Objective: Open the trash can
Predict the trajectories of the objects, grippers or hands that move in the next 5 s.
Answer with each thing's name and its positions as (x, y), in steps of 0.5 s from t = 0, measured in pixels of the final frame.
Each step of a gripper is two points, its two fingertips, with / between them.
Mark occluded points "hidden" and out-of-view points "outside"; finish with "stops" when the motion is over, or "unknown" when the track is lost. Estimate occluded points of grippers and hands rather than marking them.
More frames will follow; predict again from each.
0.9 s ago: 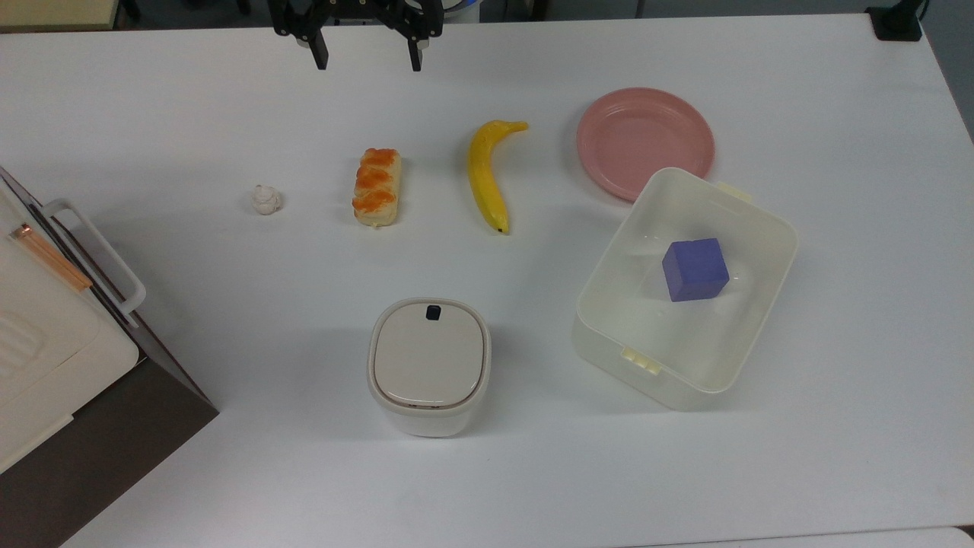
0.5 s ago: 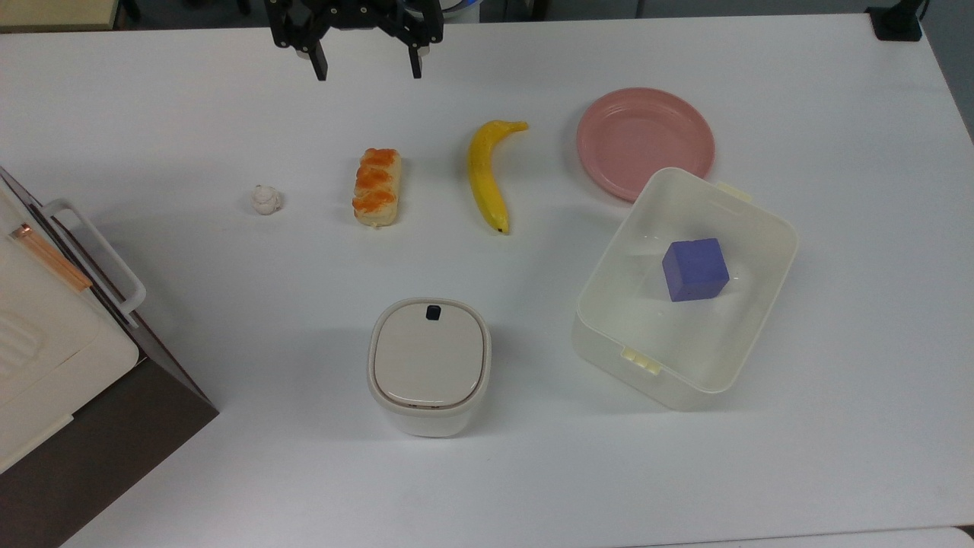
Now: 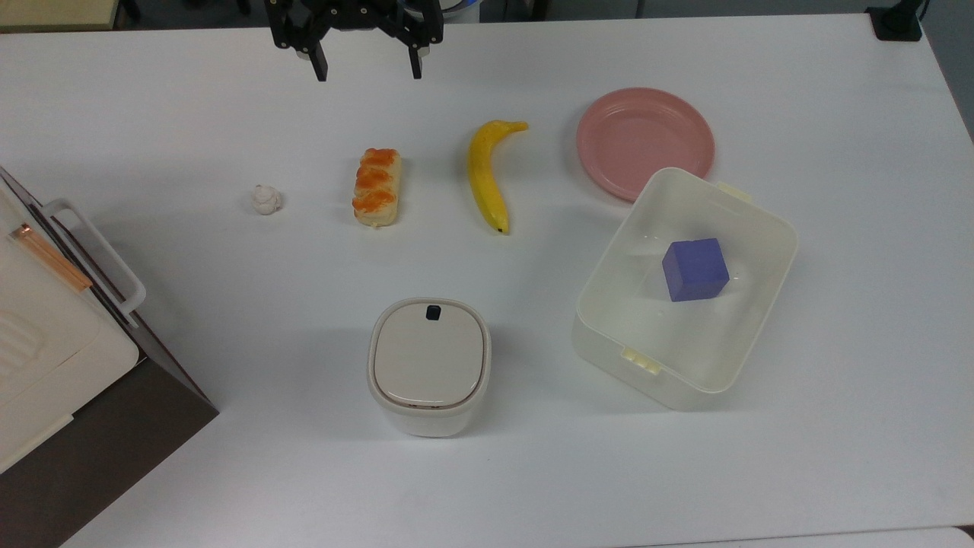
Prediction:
gripper: (329, 78)/(414, 75) (329, 78)/(414, 75) (329, 78)/(415, 75) (329, 78)/(415, 75) (329, 80)/(415, 76) (336, 87)/(411, 82) (373, 97)/(379, 97) (375, 174)/(376, 173) (364, 226)/(365, 226) (384, 277)/(385, 277) (395, 308)/(395, 308)

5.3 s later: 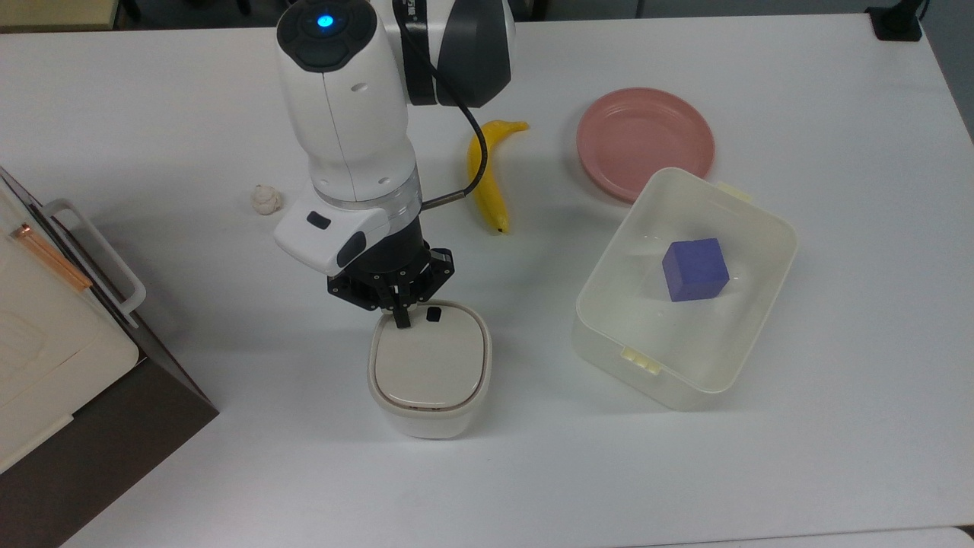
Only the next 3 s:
gripper: (403, 323)/(404, 323) (408, 330)/(409, 330) (407, 326)/(409, 325) (392, 262)/(424, 256) (351, 204)/(437, 191) (317, 114)/(405, 105) (309, 85)/(397, 85)

